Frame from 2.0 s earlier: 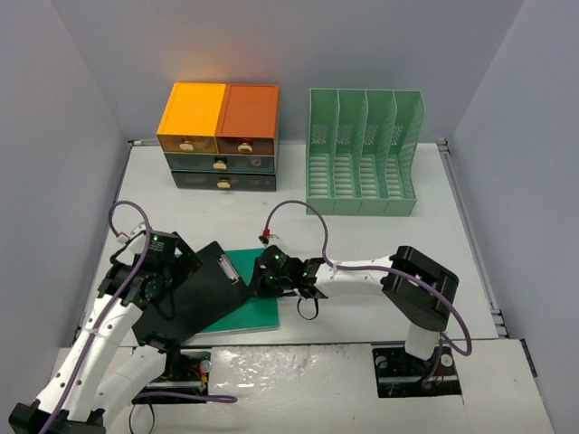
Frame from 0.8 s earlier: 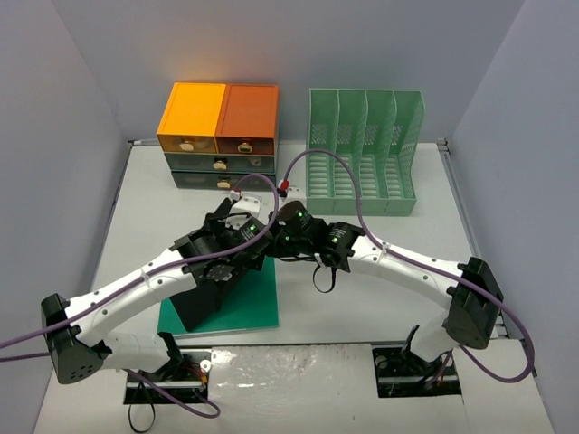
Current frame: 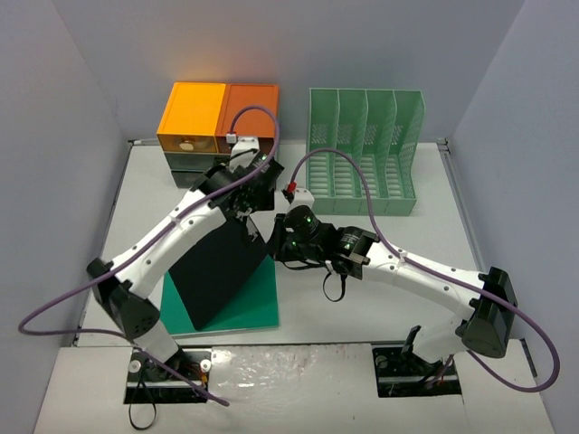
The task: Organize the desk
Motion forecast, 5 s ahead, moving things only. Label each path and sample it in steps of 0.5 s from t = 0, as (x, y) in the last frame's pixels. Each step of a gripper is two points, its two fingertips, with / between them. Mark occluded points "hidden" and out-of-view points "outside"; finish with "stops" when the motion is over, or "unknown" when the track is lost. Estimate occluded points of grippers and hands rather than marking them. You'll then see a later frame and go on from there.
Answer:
black clipboard: (217, 263) (218, 264) (218, 266) (221, 264) (226, 256) (232, 246) (235, 244) (243, 239) (247, 235) (252, 231) (261, 223)
left gripper: (217, 192)/(270, 208) (230, 211)/(278, 214) (232, 222)/(271, 227) (253, 225)/(261, 226) (262, 219)/(269, 220) (268, 210)/(274, 211) (270, 206)/(276, 207) (273, 202)/(279, 203) (275, 200)/(281, 201) (278, 198)/(284, 199) (281, 194)/(286, 195)
right gripper: (267, 247)/(269, 251) (269, 249)/(271, 253) (270, 251)/(271, 256) (272, 250)/(274, 255) (274, 248)/(276, 252) (275, 241)/(277, 246) (275, 238)/(277, 242) (279, 232)/(286, 248) (278, 235)/(299, 252) (314, 227)/(335, 249) (328, 235)/(347, 256)

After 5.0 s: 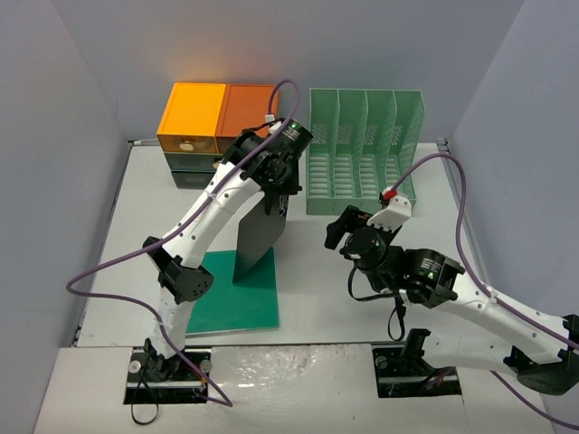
black clipboard: (261, 225) (273, 198) (285, 175) (304, 154) (322, 133) (331, 128) (329, 143) stops
left gripper: (280, 195)/(286, 196) (282, 183)/(288, 184) (291, 166)/(297, 168) (309, 141)/(314, 143) (321, 124)/(326, 125) (329, 121)/(335, 123) (328, 142)/(333, 144) (328, 140)/(334, 142) (324, 135)/(333, 137) (291, 103)/(340, 112) (287, 95)/(340, 114)
right gripper: (327, 234)/(346, 255) (329, 250)/(349, 269) (333, 257)/(351, 275) (332, 262)/(351, 280) (333, 267)/(352, 283) (334, 271)/(353, 286) (334, 273)/(353, 288) (333, 275)/(353, 289) (333, 277)/(353, 290) (331, 280)/(351, 292) (328, 285)/(348, 296)

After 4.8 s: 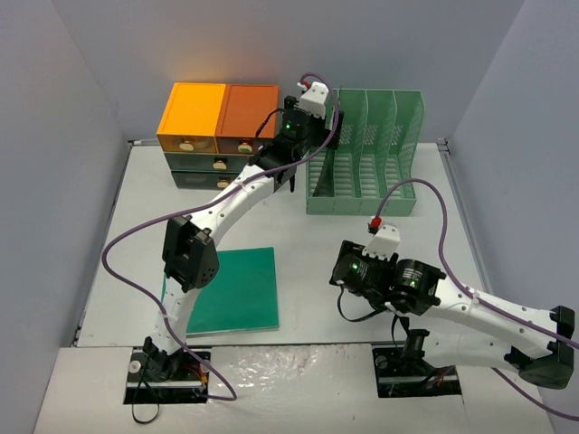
left gripper: (289, 99)/(342, 114) (285, 91)/(337, 115) (273, 90)/(329, 116) (220, 115)/(287, 133) (182, 138)/(255, 151) (160, 160)/(234, 173) (154, 165)/(228, 179) (154, 166)/(228, 180) (158, 166)/(232, 181) stops
right gripper: (330, 281)/(350, 294) (325, 288)/(346, 299) (317, 286)/(338, 298) (309, 233)/(330, 249) (310, 188)/(327, 208) (317, 149)/(330, 174) (327, 133)/(334, 160) (327, 174)/(330, 184) (316, 178)/(319, 183) (310, 168)/(312, 172) (325, 158)/(328, 164)

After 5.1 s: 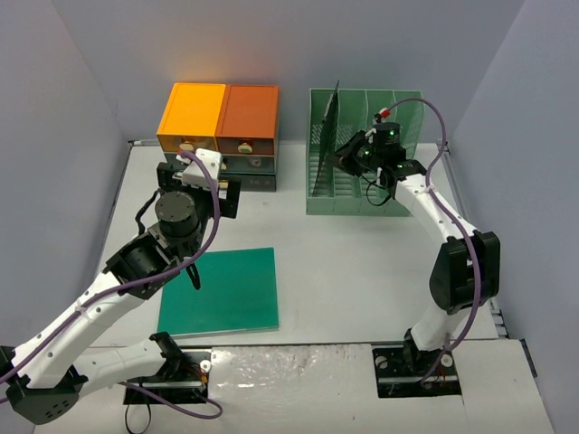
left gripper: (163, 165)/(235, 180) (166, 165)/(237, 180) (154, 203)/(221, 202) (138, 256)/(195, 238) (168, 255)/(199, 284) (154, 263)/(189, 287) (161, 263)/(190, 285) (160, 268)/(187, 296) (159, 278)/(185, 307) (158, 298)/(187, 298) (171, 320)/(198, 304)
right gripper: (331, 156)/(334, 162) (317, 176)/(325, 184) (309, 225)/(322, 233) (304, 277)/(321, 286) (283, 294)/(299, 300) (276, 300)/(292, 305) (273, 301)/(289, 306) (267, 306)/(283, 311) (261, 309)/(278, 315) (260, 310)/(276, 316) (263, 310)/(270, 314)

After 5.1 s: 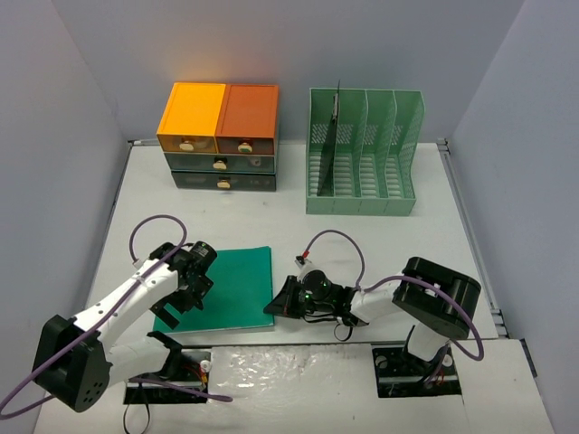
teal folder: (215, 290) (217, 289) (238, 269) (251, 254) (257, 246) (260, 245) (262, 245) (262, 240) (260, 239) (268, 235) (293, 220)
left gripper: (175, 325)/(201, 307) (173, 293)/(223, 259) (201, 262)/(256, 263) (233, 246)/(278, 265) (250, 252)/(282, 261) (256, 267)/(280, 260) (259, 264)/(283, 264) (256, 255)/(266, 258) (257, 256)/(265, 258) (263, 254)/(270, 256) (282, 239)/(289, 241)
right gripper: (263, 310)/(268, 313) (265, 307)/(269, 309) (281, 272)/(284, 275) (290, 252)/(293, 255) (291, 241)/(295, 245) (293, 242)/(296, 245) (295, 241)/(299, 245) (297, 234)/(303, 239) (296, 226)/(319, 239) (337, 222)/(361, 240) (397, 224)/(413, 246)

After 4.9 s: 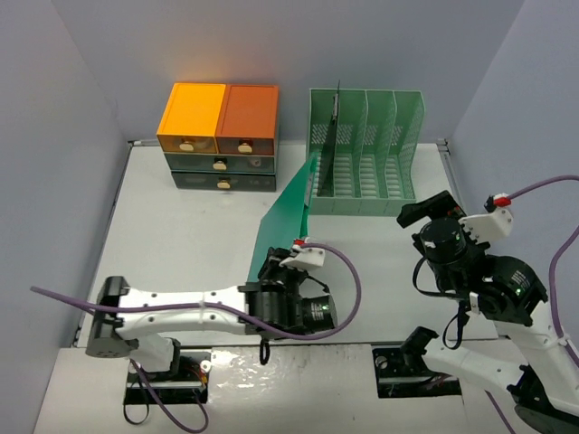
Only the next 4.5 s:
teal folder: (281, 229) (340, 182) (362, 164) (376, 150) (372, 136) (364, 130) (358, 119) (362, 127) (360, 142) (359, 149)
left gripper: (271, 250)/(278, 251) (326, 198)/(332, 200) (349, 174)/(355, 176) (365, 155)/(371, 157) (365, 143)/(371, 146) (357, 146)/(364, 148) (351, 141)/(358, 143) (354, 149)/(360, 151) (351, 161)/(357, 163) (351, 168)/(357, 170)
right gripper: (399, 220)/(415, 241) (389, 243)/(406, 265) (386, 258)/(404, 278) (385, 271)/(404, 289) (380, 278)/(401, 295) (375, 282)/(397, 297) (372, 284)/(394, 298) (370, 286)/(393, 299) stops

